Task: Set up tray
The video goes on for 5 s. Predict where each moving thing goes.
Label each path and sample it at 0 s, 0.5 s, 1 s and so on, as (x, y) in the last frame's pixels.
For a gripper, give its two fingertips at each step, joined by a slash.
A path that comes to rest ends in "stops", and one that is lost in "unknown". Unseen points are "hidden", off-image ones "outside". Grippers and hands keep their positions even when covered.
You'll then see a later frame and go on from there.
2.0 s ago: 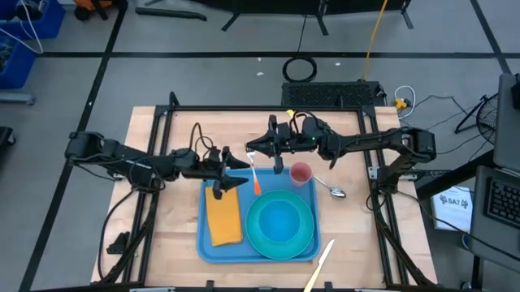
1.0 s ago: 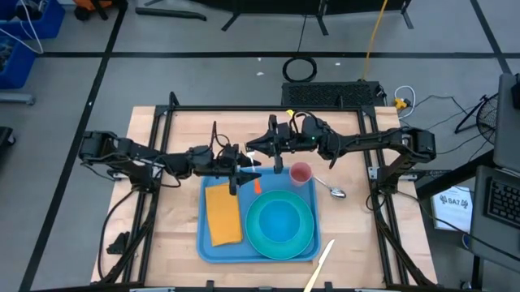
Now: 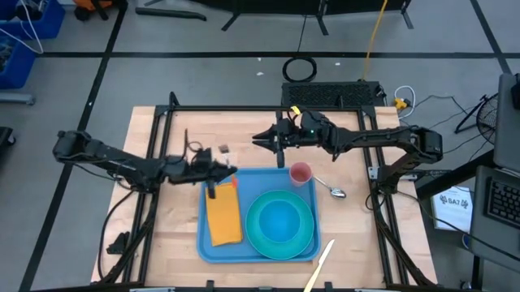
fork with orange handle: (229, 166) (223, 186) (217, 205) (212, 221) stops
robot's left gripper: (238, 169)/(238, 169) (217, 194)/(217, 194) (219, 224)/(219, 224) (219, 225)/(219, 224) (219, 224)/(222, 223) (217, 228)/(224, 227) (218, 224)/(225, 223) (217, 226)/(224, 224) (216, 221)/(222, 221) (212, 186)/(212, 197) (200, 162)/(201, 176)
robot's right gripper: (253, 141)/(253, 137) (267, 134)/(267, 132) (289, 125)/(289, 123) (293, 126)/(294, 124) (294, 126)/(294, 124) (294, 126)/(294, 124) (293, 127)/(294, 124) (293, 127)/(293, 125) (292, 128)/(293, 125) (309, 138)/(309, 136) (342, 161)/(343, 160)

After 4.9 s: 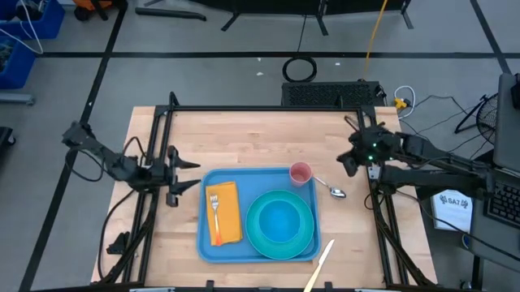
spoon with orange handle: (323, 183) (323, 183) (325, 179) (327, 176) (326, 176) (325, 175) (318, 176) (311, 153) (302, 143) (289, 162) (276, 181)
robot's left gripper: (201, 165)/(201, 179) (203, 161)/(204, 175) (200, 159)/(201, 173) (201, 159)/(201, 172) (201, 159)/(201, 172) (201, 159)/(201, 172) (201, 159)/(202, 172) (201, 159)/(202, 172) (200, 158)/(201, 170) (203, 160)/(203, 169) (216, 177)/(213, 185)
robot's right gripper: (335, 157)/(336, 156) (348, 177)/(349, 176) (343, 199)/(345, 198) (338, 194)/(340, 194) (344, 192)/(346, 190) (334, 193)/(339, 191) (334, 187)/(334, 186) (324, 164)/(324, 164) (320, 146)/(320, 146) (299, 168)/(299, 168) (290, 182)/(290, 182)

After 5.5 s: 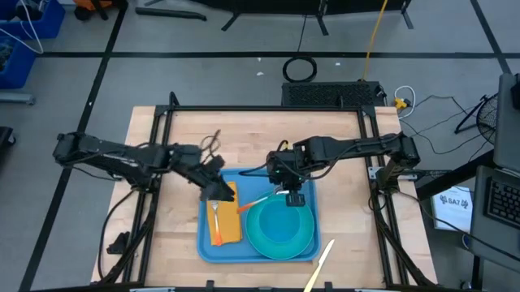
fork with orange handle: (216, 220) (216, 220) (216, 220) (216, 220) (216, 220) (216, 220) (216, 220) (213, 219) (208, 218) stops
spoon with orange handle: (263, 200) (262, 202) (260, 204) (261, 201) (258, 193) (250, 186) (235, 200) (226, 210) (222, 213) (218, 214) (214, 213)
teal plate: (279, 225) (279, 225) (279, 225) (279, 225) (279, 225) (279, 225) (279, 225) (276, 225) (270, 226) stops
robot's left gripper: (235, 193)/(234, 199) (249, 202)/(250, 209) (250, 205)/(252, 212) (252, 205)/(252, 206) (253, 199)/(253, 199) (244, 194)/(244, 194) (231, 210)/(231, 210) (230, 224)/(230, 224) (227, 227)/(227, 227) (219, 222)/(219, 222) (214, 226)/(214, 226)
robot's right gripper: (284, 187)/(284, 187) (283, 191)/(283, 191) (282, 191)/(282, 191) (281, 188)/(281, 188) (280, 174)/(280, 172) (288, 152)/(288, 149) (291, 143)/(291, 140) (296, 142)/(297, 139) (327, 141)/(327, 140) (336, 139)/(336, 138) (335, 140)/(336, 139)

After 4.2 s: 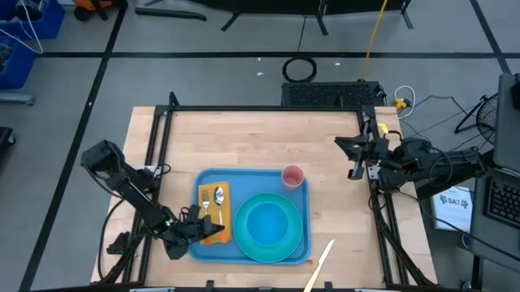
spoon with orange handle: (221, 214) (217, 213) (212, 212) (210, 212) (216, 214) (219, 217) stops
robot's left gripper: (225, 229)/(225, 229) (214, 224)/(214, 224) (215, 228)/(215, 228) (219, 227)/(219, 227) (219, 228)/(222, 227) (222, 231)/(228, 231) (219, 231)/(225, 232) (215, 211)/(221, 213) (203, 165)/(209, 172) (197, 154)/(203, 161) (196, 153)/(202, 161)
robot's right gripper: (335, 139)/(336, 137) (335, 140)/(335, 139) (335, 140)/(336, 139) (336, 140)/(336, 138) (336, 139)/(336, 138) (336, 139)/(336, 138) (336, 139)/(337, 137) (333, 142)/(334, 141) (325, 185)/(324, 184) (324, 232)/(324, 232) (323, 255)/(323, 255)

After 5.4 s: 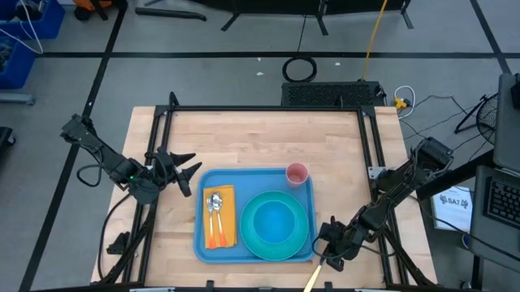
knife with cream handle: (319, 267) (318, 259) (319, 247) (340, 232) (343, 229) (343, 228) (343, 227) (341, 226) (336, 223) (328, 211) (321, 197)
robot's right gripper: (324, 256)/(324, 256) (330, 251)/(330, 251) (332, 228)/(332, 228) (359, 209)/(359, 209) (362, 191)/(362, 191) (340, 237)/(342, 236) (334, 243)/(341, 241) (338, 226)/(344, 224) (339, 219)/(343, 219) (335, 212)/(337, 212) (332, 203)/(332, 203)

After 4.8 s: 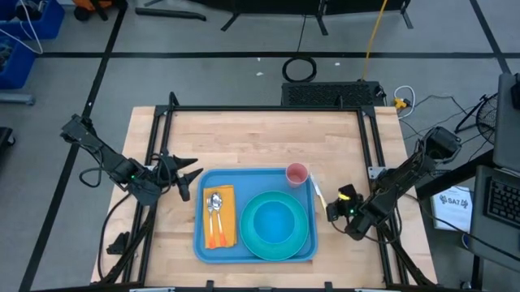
fork with orange handle: (210, 222) (210, 222) (210, 222) (210, 222) (210, 222) (208, 222) (207, 222) (205, 221) (200, 218) (196, 217) (196, 217)
spoon with orange handle: (219, 220) (219, 220) (219, 220) (218, 220) (218, 220) (217, 220) (216, 220) (214, 218) (209, 216) (205, 214) (205, 214)
knife with cream handle: (321, 197) (321, 197) (318, 198) (314, 198) stops
blue tray: (255, 216) (255, 216) (255, 216) (254, 216) (253, 216) (252, 216) (252, 216) (249, 215) (243, 213) (239, 212) (239, 212)
yellow napkin: (219, 217) (219, 217) (219, 217) (218, 217) (218, 217) (217, 217) (216, 217) (213, 216) (208, 214) stops
teal plate: (275, 225) (275, 225) (274, 225) (274, 225) (273, 225) (272, 225) (271, 225) (268, 225) (263, 224) (258, 222) (258, 222)
pink cup: (297, 175) (297, 175) (296, 175) (295, 175) (295, 175) (294, 175) (293, 175) (291, 176) (286, 175) stops
robot's right gripper: (332, 202)/(332, 202) (332, 205)/(333, 204) (324, 212)/(332, 209) (319, 212)/(325, 209) (325, 206)/(327, 206) (329, 206)/(329, 206) (310, 216)/(310, 216) (310, 216)/(310, 216) (303, 211)/(303, 211) (309, 207)/(309, 207) (324, 219)/(324, 219)

